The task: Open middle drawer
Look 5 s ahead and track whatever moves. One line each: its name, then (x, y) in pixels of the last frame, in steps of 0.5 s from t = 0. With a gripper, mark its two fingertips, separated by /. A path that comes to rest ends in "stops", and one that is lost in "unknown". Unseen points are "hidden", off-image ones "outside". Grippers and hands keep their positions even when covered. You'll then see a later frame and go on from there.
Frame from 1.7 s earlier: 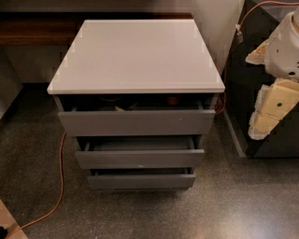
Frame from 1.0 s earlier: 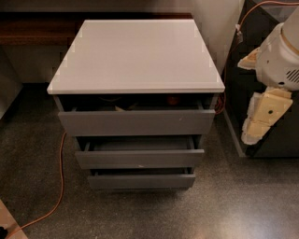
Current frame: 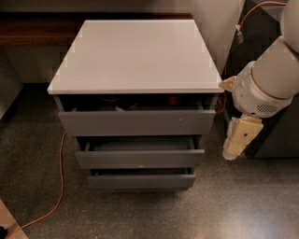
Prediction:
robot gripper: (220, 85)/(228, 157) (208, 93)/(217, 159) (203, 98)/(212, 162) (199, 105)/(207, 165) (189, 115)/(198, 170) (182, 119)/(193, 170) (178, 125)/(190, 173) (173, 130)/(187, 176) (171, 132)/(185, 178) (170, 135)/(185, 180) (167, 138)/(182, 181)

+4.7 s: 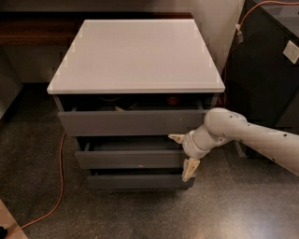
gray drawer: (140, 152) (140, 152) (140, 152) (140, 152) (140, 152) (140, 152) (140, 152) (140, 155) (139, 157) (139, 160) (139, 162)
robot gripper: (169, 136)/(185, 180) (166, 138)/(181, 181) (164, 141)/(178, 183) (161, 142)/(174, 183) (159, 141)/(170, 180) (157, 142)/(166, 177) (156, 148)/(159, 168) (156, 153)/(159, 167) (157, 157)/(159, 169) (158, 162)/(160, 175) (158, 166)/(159, 179)

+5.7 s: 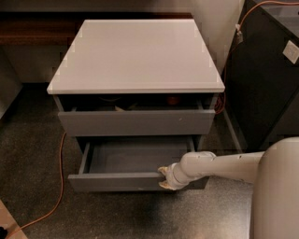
gray drawer: (139, 164) (139, 164) (139, 165) (139, 165) (139, 167) (138, 168) (139, 169) stops
robot gripper: (158, 169)/(159, 183) (158, 170)/(159, 185) (158, 171)/(159, 186) (158, 173)/(160, 193) (157, 176)/(160, 195) (157, 178)/(158, 193) (157, 180)/(158, 195) (157, 182)/(158, 197) stops

